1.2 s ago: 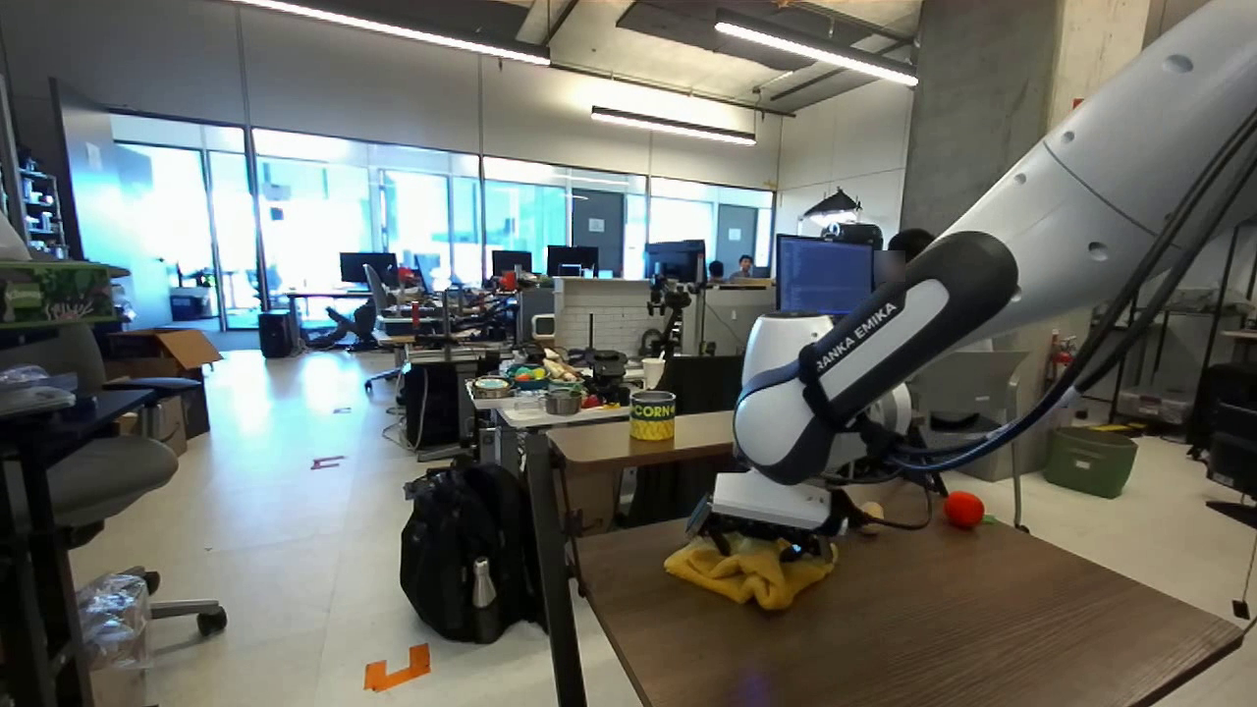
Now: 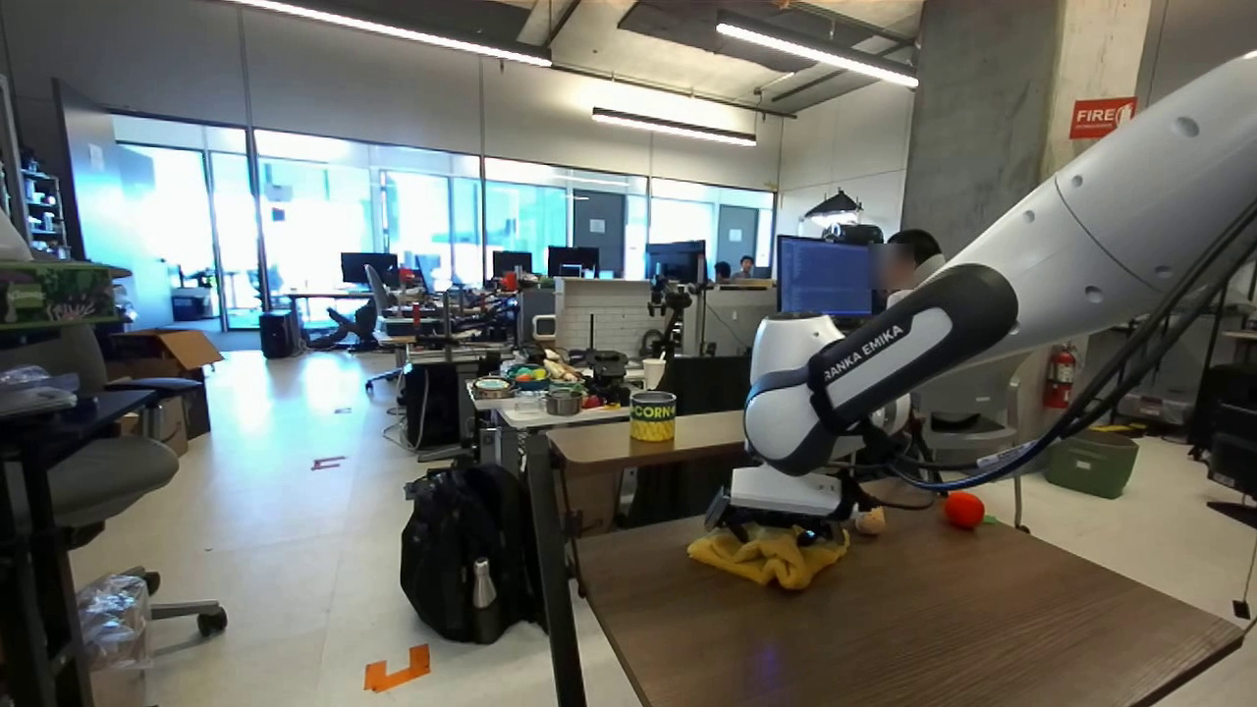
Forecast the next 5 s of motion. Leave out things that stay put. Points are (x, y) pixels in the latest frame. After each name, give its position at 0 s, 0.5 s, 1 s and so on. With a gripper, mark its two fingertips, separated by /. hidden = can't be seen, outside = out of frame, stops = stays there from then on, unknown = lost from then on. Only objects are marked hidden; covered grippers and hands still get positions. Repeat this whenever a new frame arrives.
yellow cloth: (768, 552) (715, 611) (740, 654) (860, 623) (883, 613) (837, 650) (856, 650) (915, 627) (974, 603) (911, 624) (810, 700)
gripper: (802, 564)/(738, 558) (746, 602)/(676, 612) (758, 661)/(682, 693) (893, 613)/(820, 629) (925, 602)/(852, 617) (852, 636)/(779, 667) (883, 636)/(807, 665) (979, 605)/(900, 622) (1035, 600)/(952, 604) (953, 620)/(870, 627) outside

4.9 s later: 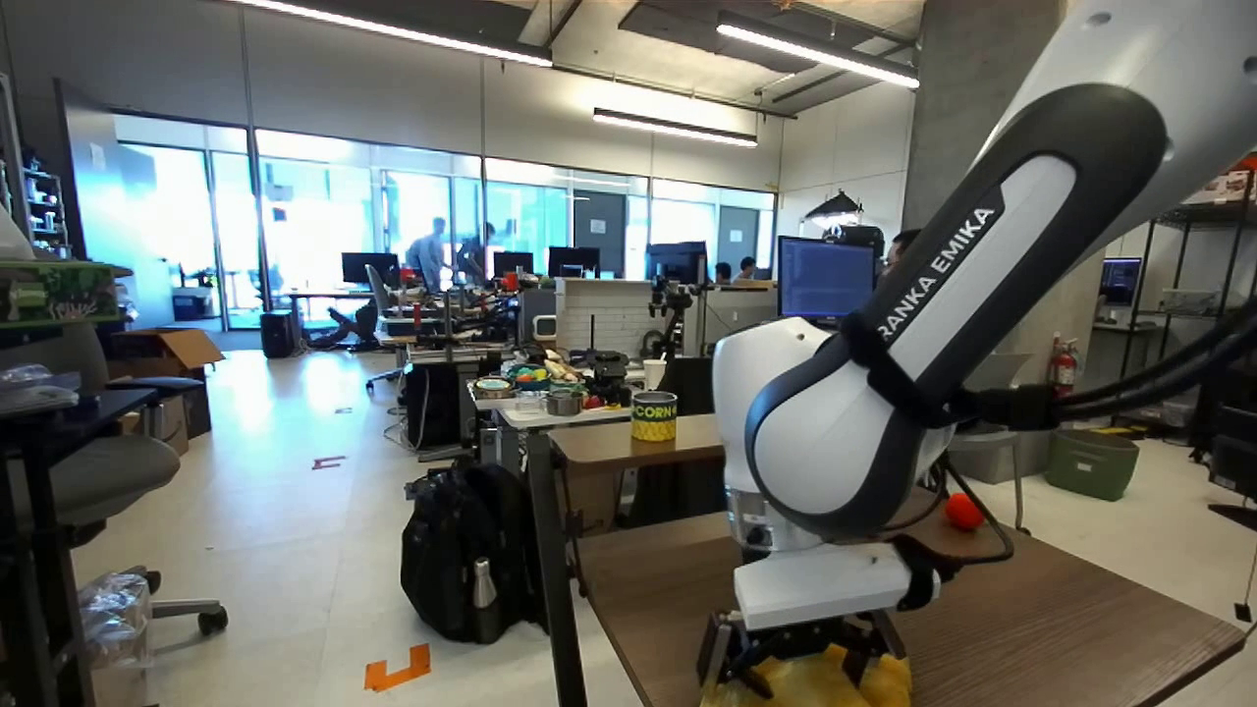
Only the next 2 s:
yellow cloth: (807, 701) (829, 690) (936, 622) (877, 653) (815, 687)
gripper: (853, 705)/outside (869, 692)/outside (982, 626)/(897, 626) (959, 635)/(876, 640) (826, 695)/outside

